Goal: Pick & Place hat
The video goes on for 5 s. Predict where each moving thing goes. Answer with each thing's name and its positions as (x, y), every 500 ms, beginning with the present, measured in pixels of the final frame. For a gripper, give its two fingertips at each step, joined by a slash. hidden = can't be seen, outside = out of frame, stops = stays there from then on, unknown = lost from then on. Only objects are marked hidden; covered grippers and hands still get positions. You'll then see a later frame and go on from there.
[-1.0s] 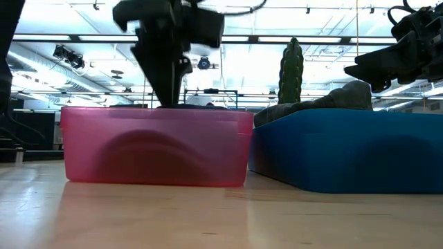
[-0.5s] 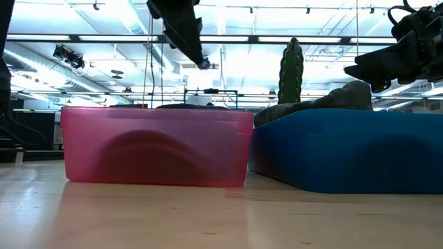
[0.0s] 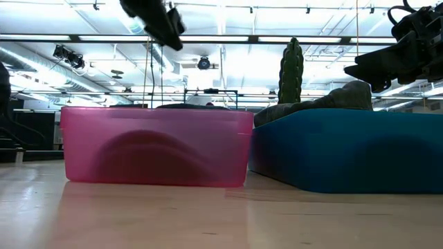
robot's left gripper: (184, 50)/(175, 38) (158, 62)/(150, 53) (125, 62)/(113, 51) (118, 76)/(108, 68) stops

